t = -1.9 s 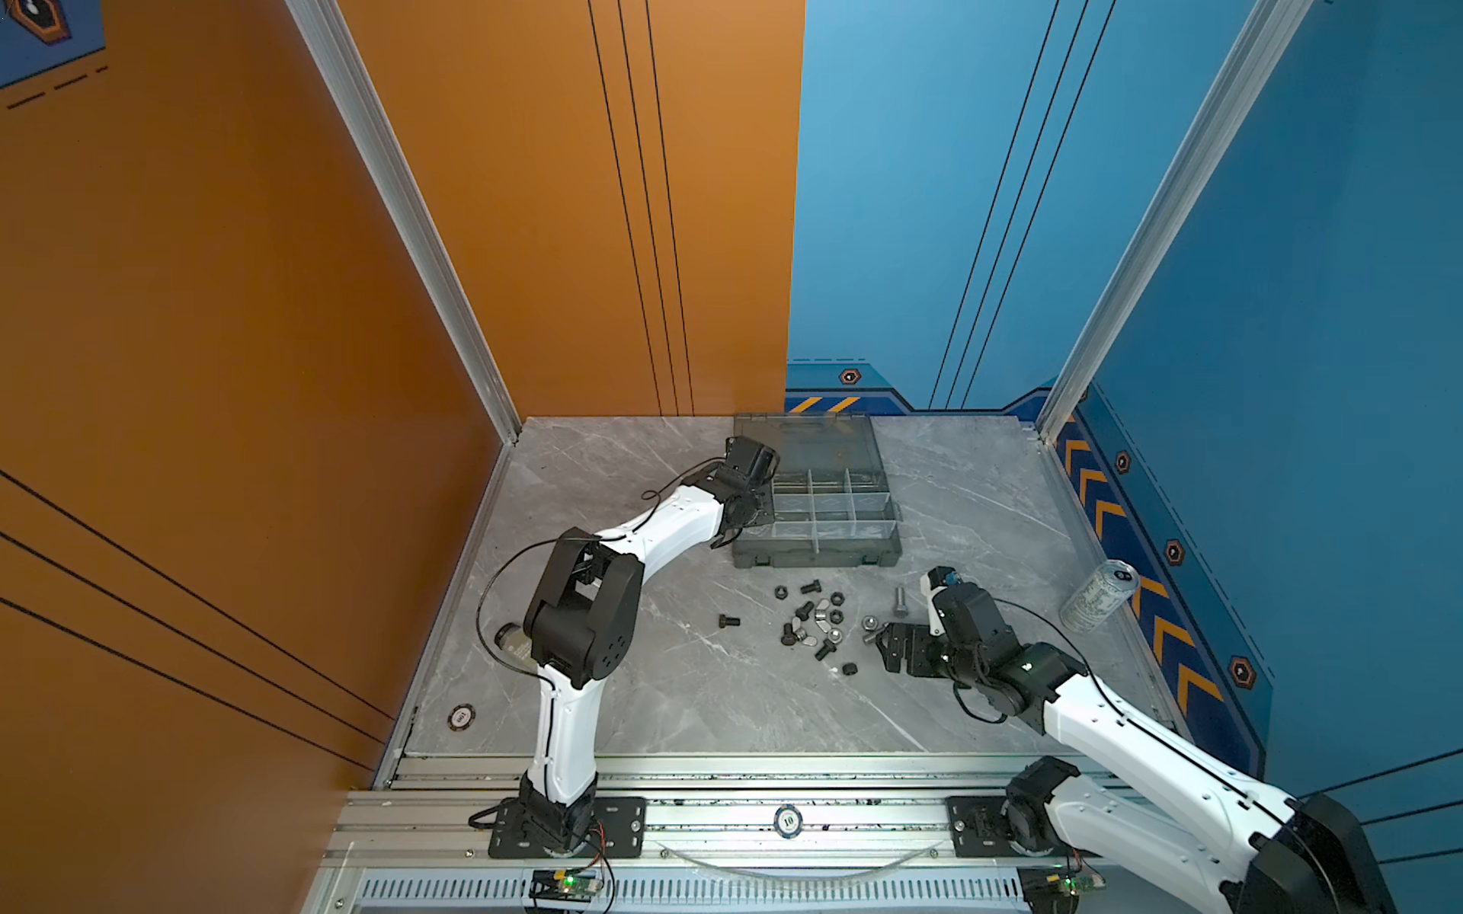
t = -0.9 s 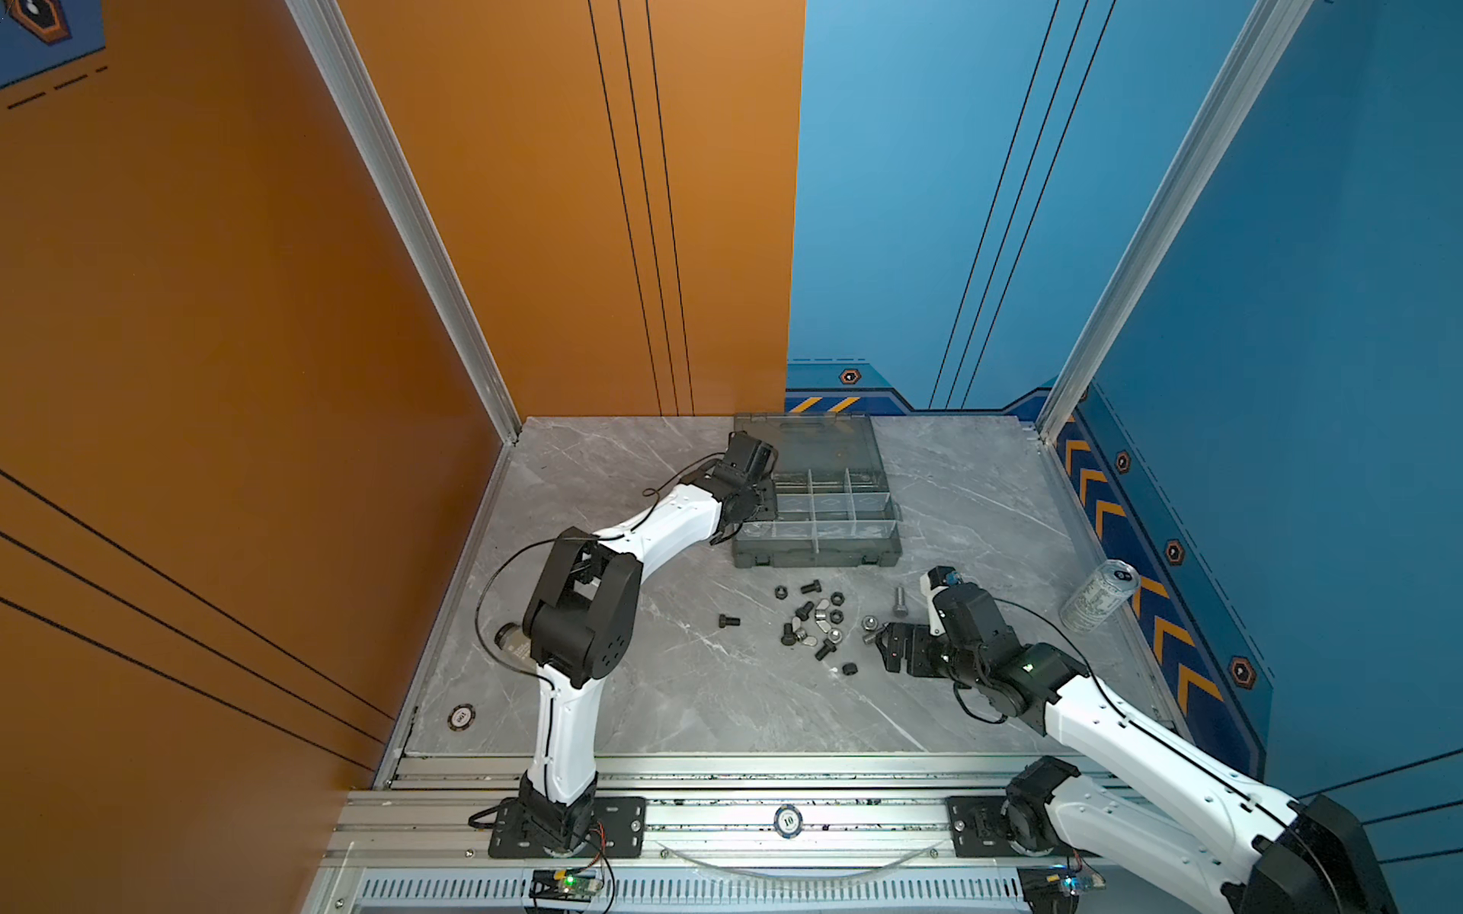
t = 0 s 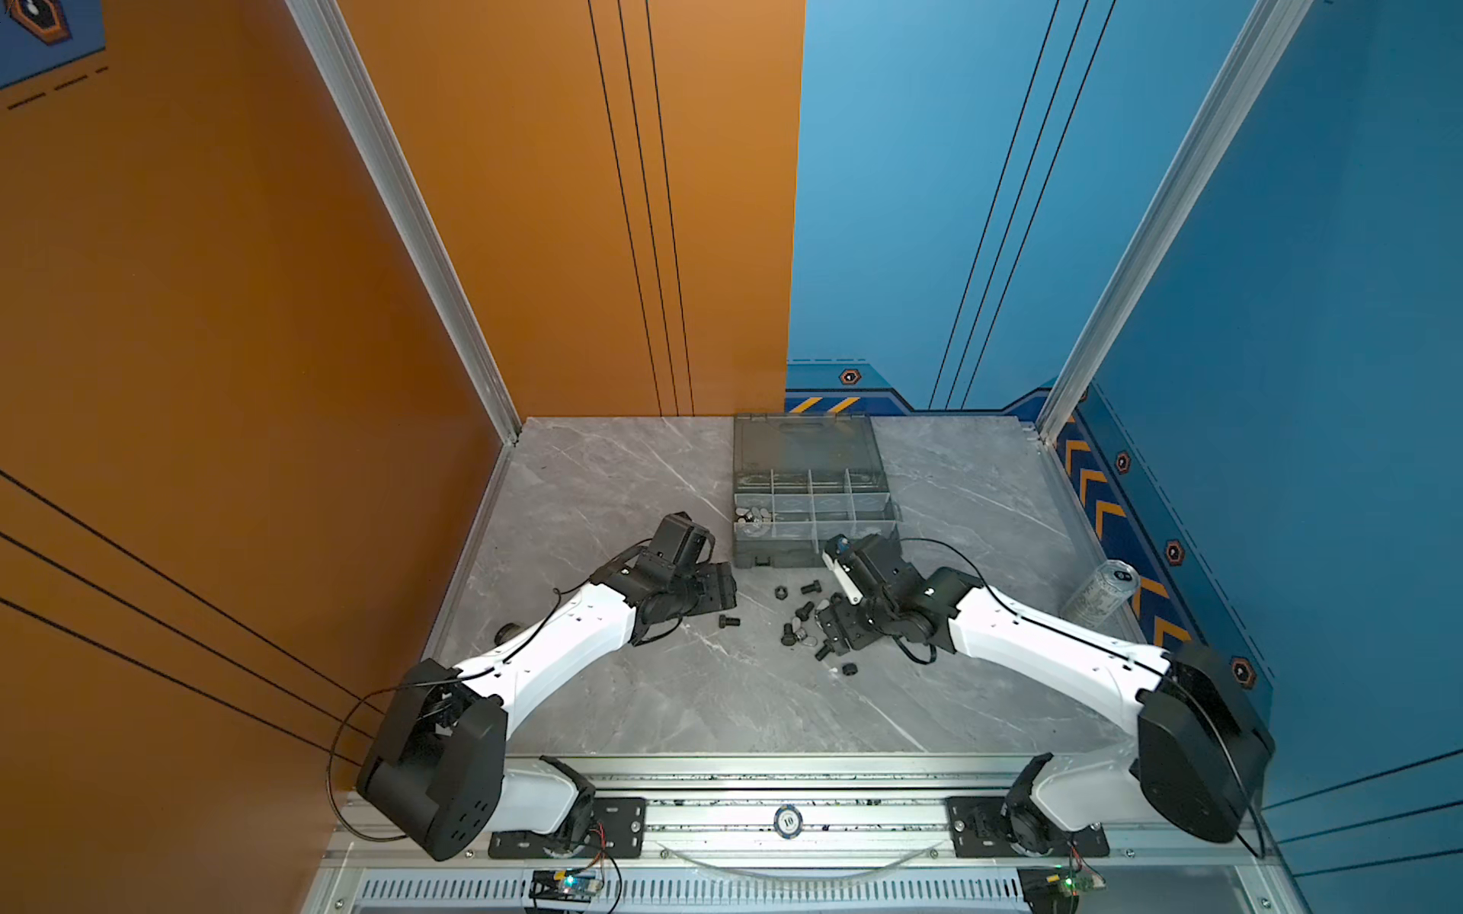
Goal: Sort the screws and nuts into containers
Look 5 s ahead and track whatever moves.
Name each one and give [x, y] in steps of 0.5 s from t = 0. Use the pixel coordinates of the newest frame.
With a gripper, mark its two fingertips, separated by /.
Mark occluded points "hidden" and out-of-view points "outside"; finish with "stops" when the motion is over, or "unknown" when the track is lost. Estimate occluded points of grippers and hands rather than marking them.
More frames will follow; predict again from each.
silver hex nut: [800, 633] [800, 633] hidden hidden hidden hidden hidden hidden hidden hidden [750, 512]
robot's right gripper: [824, 628]/[870, 602] [804, 644]/[837, 616] [798, 643]/[822, 623] [797, 642]/[815, 628] [795, 638]/[808, 628] [794, 633]/[800, 629] [776, 548]/[782, 545] [749, 494]/[755, 492] [748, 500]/[754, 498] [747, 515]/[765, 510] [787, 540]/[810, 533]

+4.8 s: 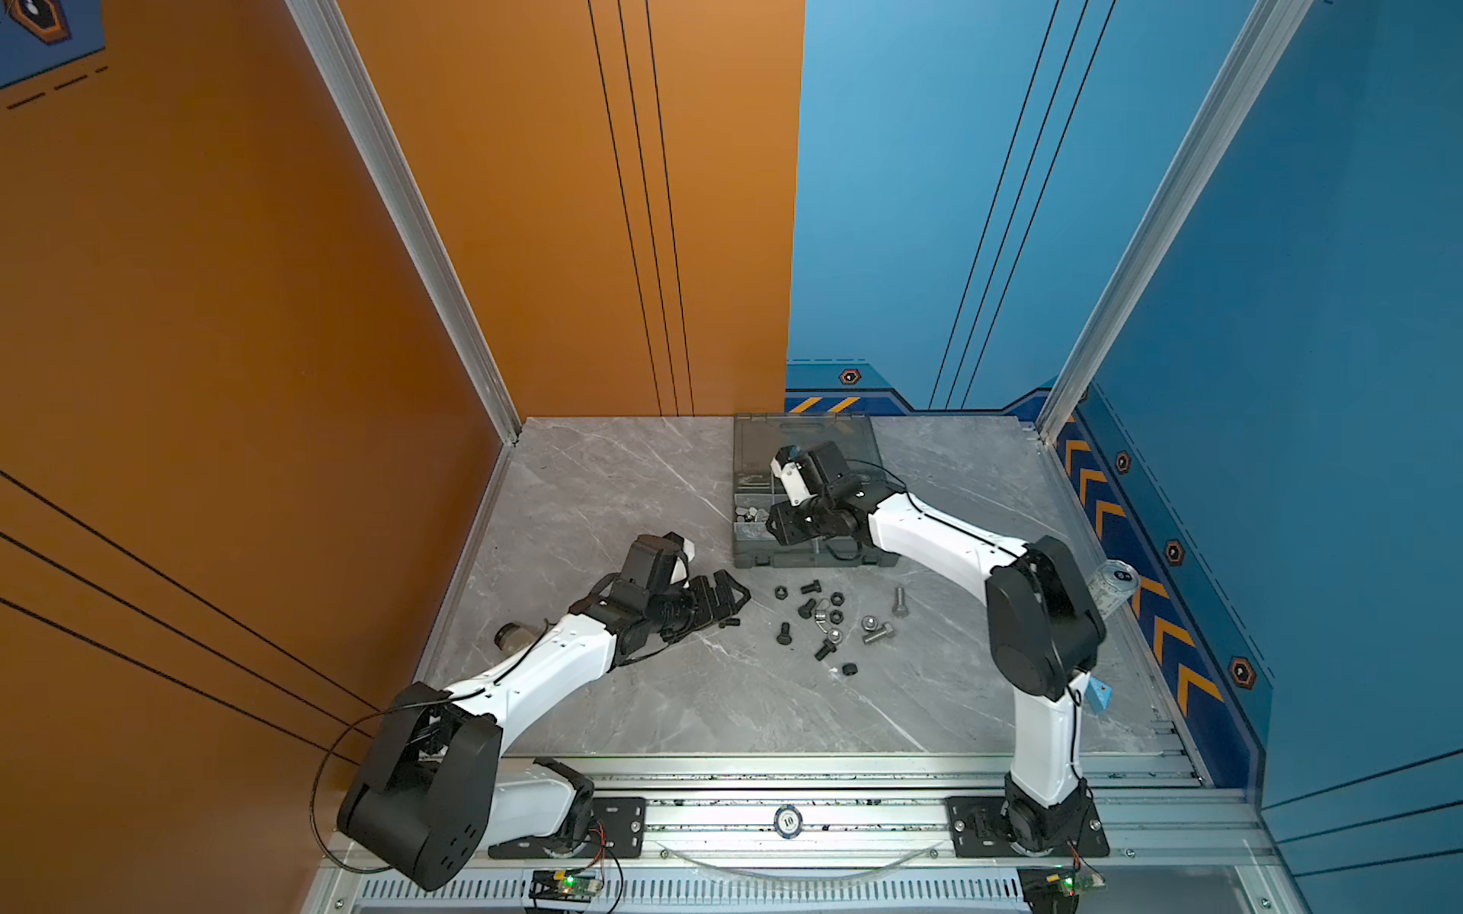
robot's right gripper: [769, 526]/[789, 520] [809, 581]/[833, 574] [804, 606]/[827, 599] [809, 615]/[831, 609] [813, 613]/[829, 609] [811, 614]/[826, 610] [814, 611]/[822, 609] [809, 588]/[817, 586] [767, 503]/[774, 501] [749, 506]/[756, 504] [753, 509]/[760, 507]

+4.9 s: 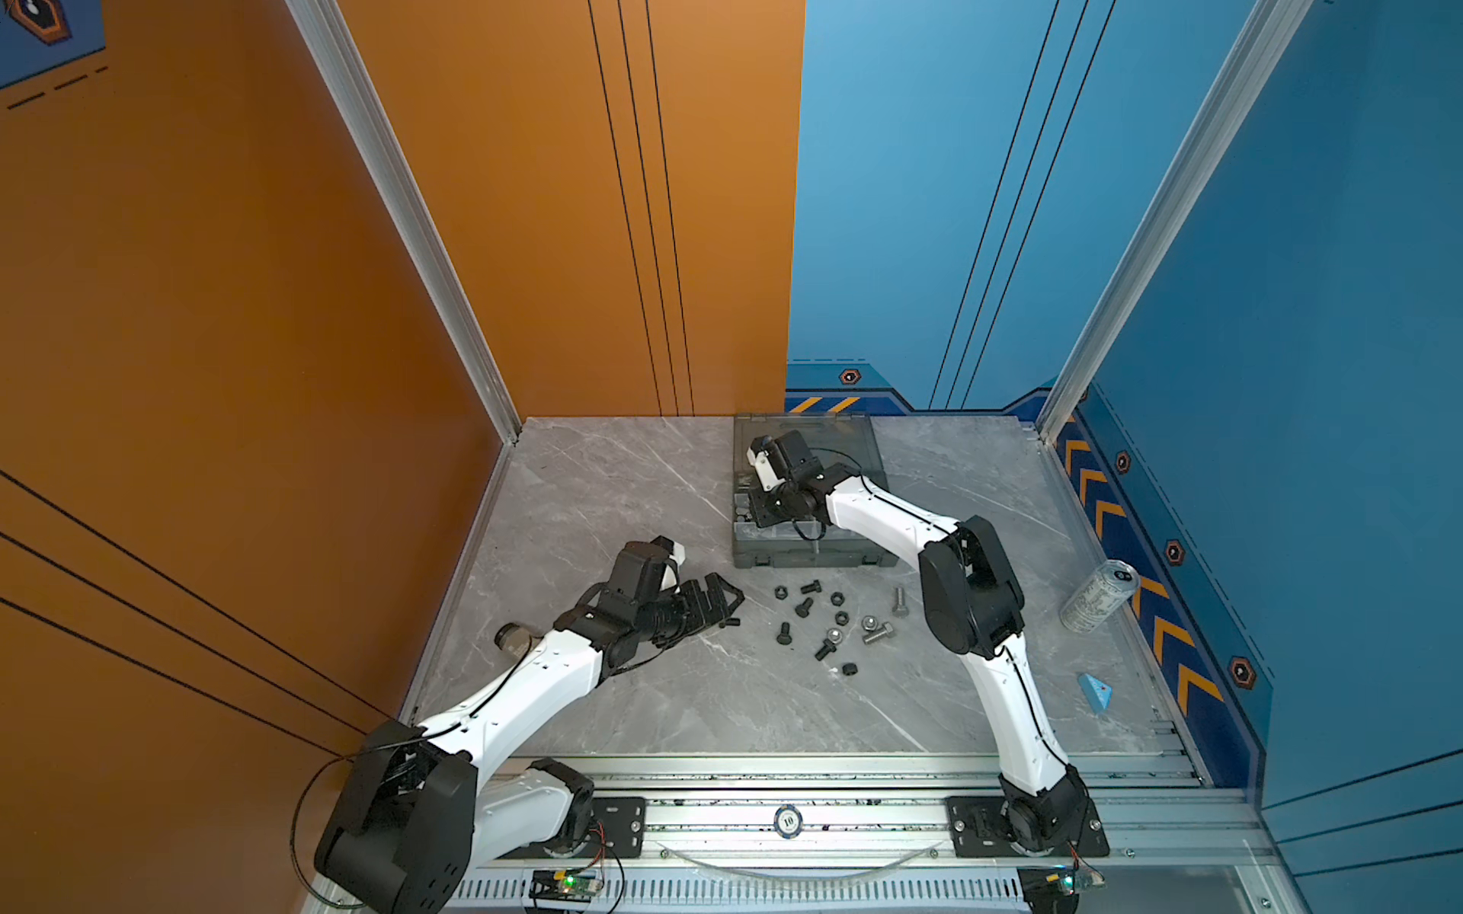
robot's left gripper: [700, 618]/[741, 596] [699, 620]/[741, 598] [714, 607]/[765, 593] [737, 587]/[787, 585] [755, 588]/[797, 590] [763, 593]/[799, 596] [767, 597]/[796, 598] stops
robot's right gripper: [752, 509]/[759, 507] [749, 513]/[766, 509] [809, 512]/[827, 508] [863, 559]/[883, 559] [879, 581]/[899, 582] [877, 592]/[898, 593] [879, 593]/[900, 594] stops

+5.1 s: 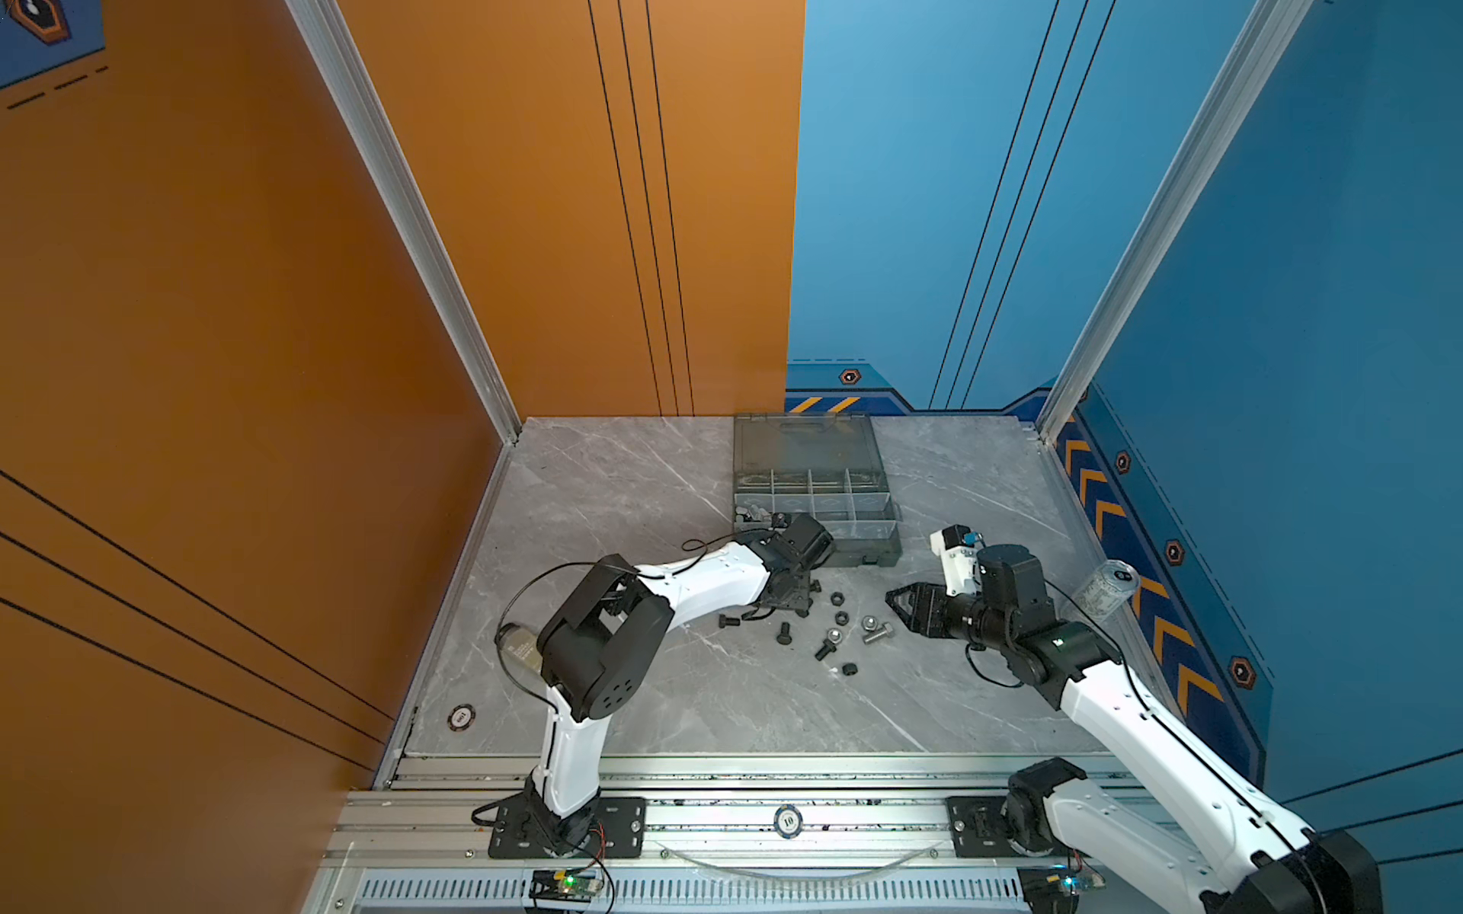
robot's left gripper: [775, 590]/[788, 591] [783, 527]/[796, 528] [781, 516]/[793, 516] [786, 511]/[797, 511] [777, 512]/[804, 513] [759, 469]/[814, 469] [696, 560]/[755, 555] [663, 624]/[716, 610] [671, 637]/[721, 618] stops
robot's right gripper: [887, 598]/[909, 600] [890, 598]/[911, 601] [891, 600]/[912, 603] [891, 604]/[912, 607] [891, 604]/[912, 607] [894, 602]/[916, 605] [864, 600]/[890, 600] [842, 603]/[868, 602] [831, 611]/[854, 610] stops

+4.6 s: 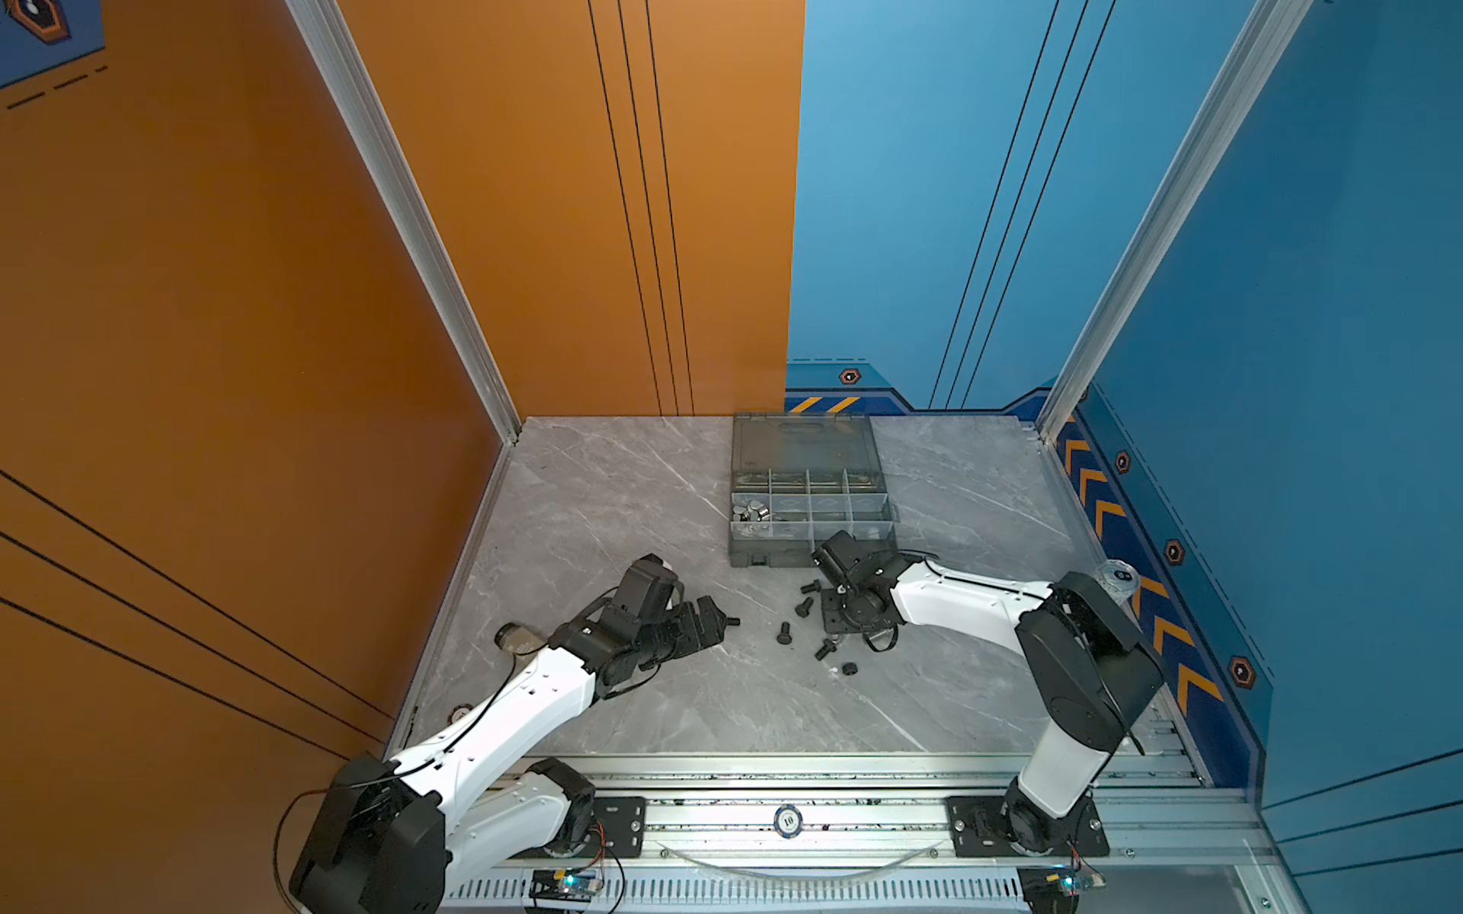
robot's right gripper: [833, 619]/[852, 618] [834, 619]/[849, 618] [836, 619]/[846, 618] [809, 560]/[819, 559] [788, 498]/[798, 497] [789, 503]/[798, 503] [785, 505]/[806, 503] [817, 524]/[840, 523] [842, 598]/[865, 597] [834, 602]/[857, 601] [828, 604]/[849, 602]

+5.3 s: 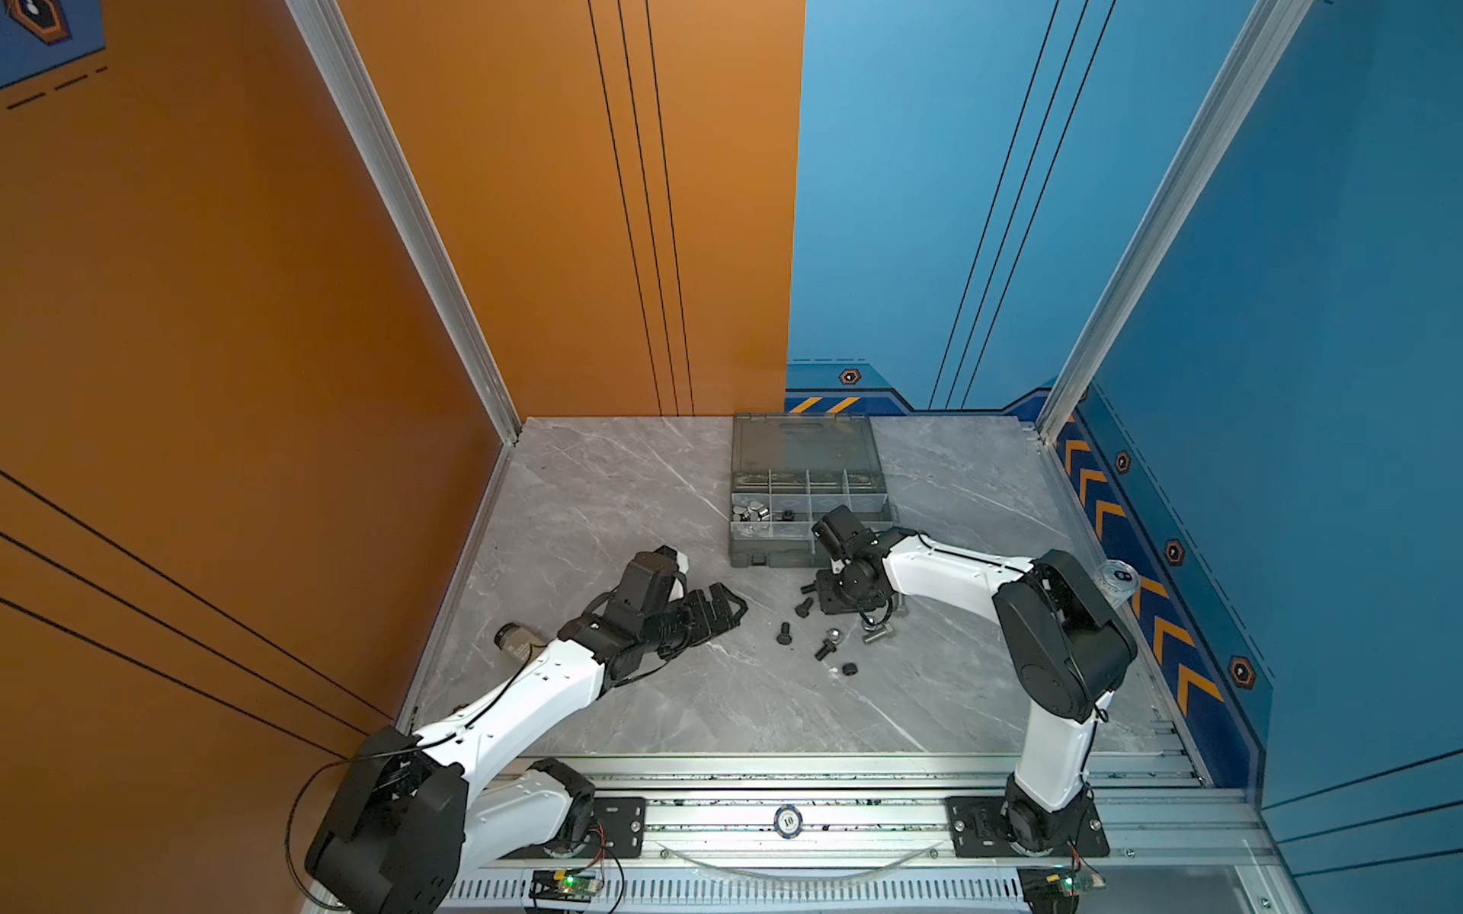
robot's right gripper: [825, 603]/[845, 602] [827, 602]/[843, 601] [828, 599]/[840, 598] [829, 598]/[839, 597] [805, 523]/[815, 522] [793, 502]/[803, 501] [787, 507]/[803, 506] [798, 488]/[822, 487] [851, 566]/[881, 564] [870, 645]/[901, 642] [858, 665]/[889, 663]

